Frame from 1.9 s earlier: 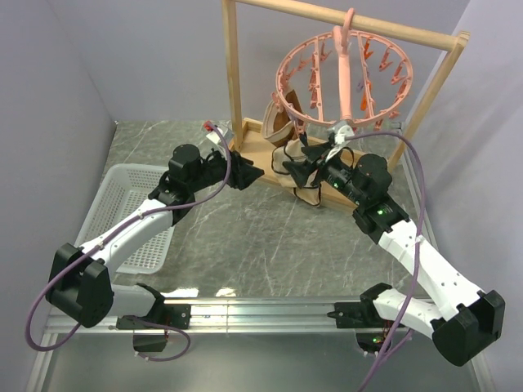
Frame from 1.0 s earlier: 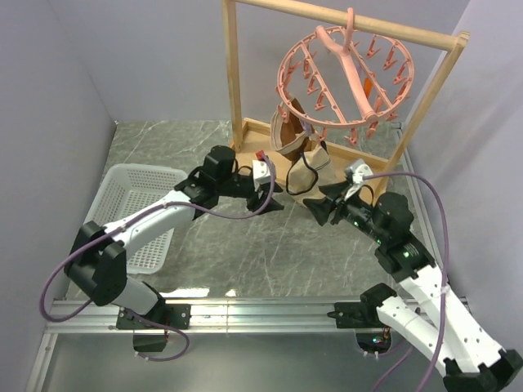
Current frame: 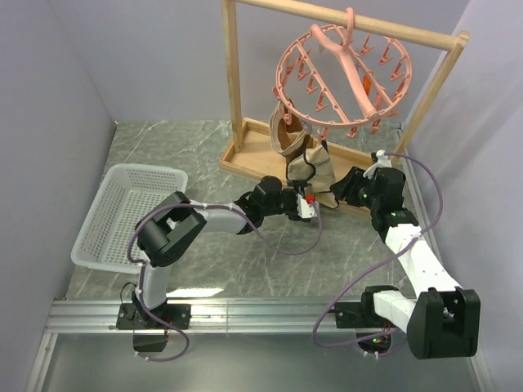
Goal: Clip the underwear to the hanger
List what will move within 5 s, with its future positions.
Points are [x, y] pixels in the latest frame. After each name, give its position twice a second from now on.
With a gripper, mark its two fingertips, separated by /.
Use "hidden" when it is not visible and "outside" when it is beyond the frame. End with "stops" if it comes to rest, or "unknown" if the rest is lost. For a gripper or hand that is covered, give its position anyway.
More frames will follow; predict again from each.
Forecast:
beige underwear with navy trim: [311, 173] [301, 170] [297, 170] [293, 166] [290, 165] [288, 165] [291, 165] [296, 167] [293, 171] [294, 174] [299, 175]
brown underwear with cream waistband: [289, 136] [283, 133] [281, 126] [282, 116] [282, 115] [282, 115] [282, 114] [283, 111] [286, 115] [281, 120] [284, 123]
robot's left gripper: [311, 185]/[313, 206] [293, 170]/[293, 170] [287, 173]/[287, 173] [285, 173]/[285, 173] [285, 171]/[285, 171] [283, 169]/[283, 169] [276, 175]/[276, 175] [271, 187]/[271, 187] [273, 195]/[273, 195] [250, 178]/[259, 183] [283, 187]/[293, 196]
robot's right gripper: [331, 186]/[342, 189] [330, 178]/[341, 181] [318, 176]/[328, 179] [311, 167]/[319, 174] [303, 174]/[309, 185] [301, 177]/[301, 177] [311, 177]/[311, 177] [317, 186]/[317, 186] [299, 203]/[299, 203] [294, 220]/[294, 220] [293, 222]/[293, 222]

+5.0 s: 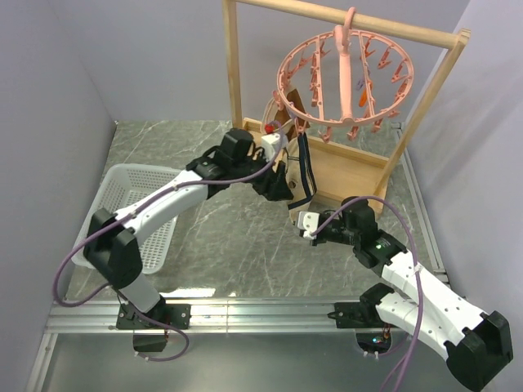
robot's left gripper: [283, 187]/[293, 196] [296, 198]/[303, 205] [280, 200]/[280, 200] [279, 215]/[279, 215] [278, 214]/[280, 215] [274, 199]/[280, 206] [265, 151]/[279, 175] [316, 148]/[331, 172] [349, 138]/[366, 154] [355, 133]/[359, 137] [352, 136]/[355, 139]
robot's right gripper: [293, 222]/[293, 222] [294, 222]/[294, 222] [294, 220]/[294, 220] [295, 221]/[295, 221] [296, 229]/[300, 212] [313, 210]/[324, 198] [328, 170]/[348, 162] [350, 136]/[367, 135] [355, 135]/[369, 135] [356, 139]/[369, 138] [346, 145]/[358, 140]

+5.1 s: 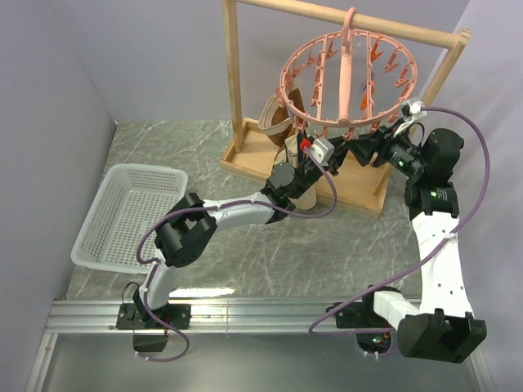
pink round clip hanger: [348, 78] [352, 79] [354, 79] [351, 79] [346, 77] [343, 75] [340, 73] stops
robot's left gripper: [352, 137]/[355, 140] [353, 138]/[356, 141] [348, 139]/[356, 148] [316, 168]/[327, 185] [258, 206]/[267, 219] [263, 184]/[266, 205] [264, 195]/[273, 207] [265, 204]/[277, 205] [275, 199]/[286, 199] [281, 185]/[284, 185] [285, 182]/[285, 182]
robot's right gripper: [346, 141]/[359, 136] [338, 135]/[350, 129] [347, 128]/[347, 128] [346, 128]/[346, 128] [343, 128]/[345, 128] [342, 128]/[343, 128] stops

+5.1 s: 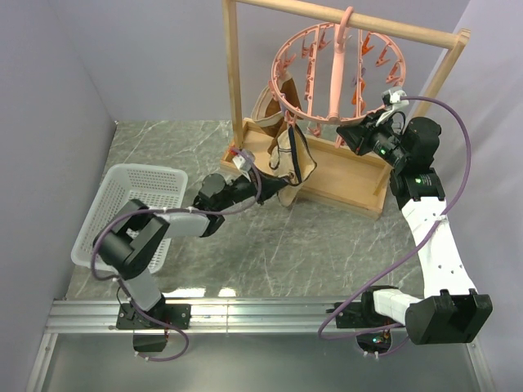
beige underwear with navy trim: [293, 163] [304, 163] [311, 161] [314, 161] [316, 160] [317, 160] [317, 160] [316, 158] [314, 157] [312, 156] [309, 154]
pink round clip hanger: [338, 73] [336, 73] [335, 75] [333, 75] [331, 75] [331, 76] [330, 76] [331, 76] [331, 75] [325, 74] [316, 72]
brown underwear with cream waistband: [275, 116] [272, 117] [271, 117] [270, 117] [268, 118] [268, 118] [267, 118] [267, 118] [267, 119] [264, 119] [258, 118]
robot's left gripper: [287, 182]/[287, 182] [303, 176]/[303, 176] [319, 164]/[319, 164] [323, 156]/[323, 156] [327, 155]/[327, 155] [327, 150]/[327, 150] [331, 151]/[331, 151] [330, 149]/[330, 149] [330, 148]/[330, 148] [327, 144]/[327, 144] [328, 143]/[328, 143]
robot's right gripper: [339, 127]/[340, 127] [337, 127]/[338, 127] [335, 128]/[336, 127] [332, 128]/[334, 127] [331, 128]/[332, 128] [330, 129]/[331, 128] [329, 129]/[330, 128] [328, 129]/[329, 128] [327, 129]/[328, 128] [332, 126]/[334, 125] [336, 123]/[337, 123]

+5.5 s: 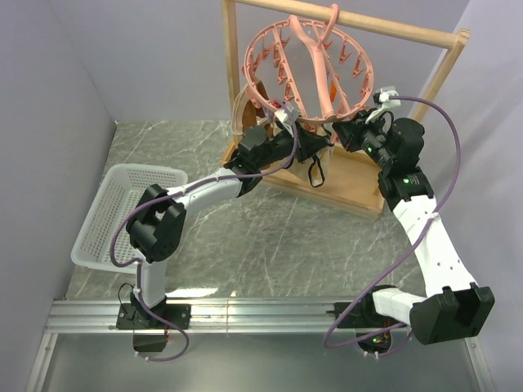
pink round clip hanger: [308, 70] [304, 70] [301, 69] [300, 69] [299, 69] [298, 69] [299, 69] [299, 70] [298, 70] [295, 70] [294, 71]
robot's left gripper: [329, 141]/[329, 141] [329, 139]/[329, 139] [329, 136]/[329, 136] [331, 137]/[331, 137] [331, 135]/[331, 135] [331, 135]/[331, 135] [333, 134]/[333, 134] [336, 135]/[336, 135] [336, 133]/[336, 133] [335, 130]/[335, 130] [336, 128]/[336, 128]
robot's right gripper: [336, 123]/[338, 123] [336, 123]/[338, 122] [336, 121]/[338, 121] [338, 121]/[339, 120] [338, 120]/[340, 120] [338, 119]/[340, 119] [339, 117]/[341, 117] [340, 115]/[342, 115] [340, 115]/[341, 115] [338, 113]/[340, 113] [336, 112]/[341, 112]

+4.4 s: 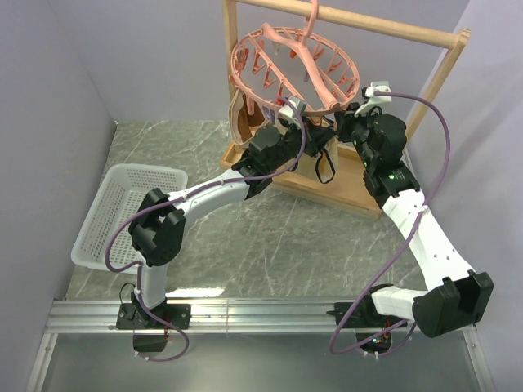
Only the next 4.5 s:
beige underwear with navy trim: [312, 149] [313, 149] [315, 148] [317, 146] [320, 148] [316, 151] [300, 155] [293, 147] [290, 154] [290, 143]
pink round clip hanger: [295, 70] [293, 71] [294, 73] [302, 75] [304, 77] [306, 76] [310, 66] stops
robot's left gripper: [335, 130]/[335, 130] [335, 128]/[335, 128] [336, 127]/[336, 127] [336, 124]/[336, 124] [336, 125]/[336, 125] [324, 123]/[331, 129] [307, 137]/[316, 146] [276, 164]/[291, 180] [209, 162]/[233, 166] [181, 179]/[206, 178]
robot's right gripper: [338, 113]/[340, 113] [337, 112]/[341, 111] [331, 114]/[341, 114] [331, 115]/[354, 117] [331, 117]/[355, 120] [330, 118]/[355, 120] [326, 130]/[352, 130] [324, 140]/[350, 137] [329, 176]/[355, 171] [330, 195]/[356, 191]

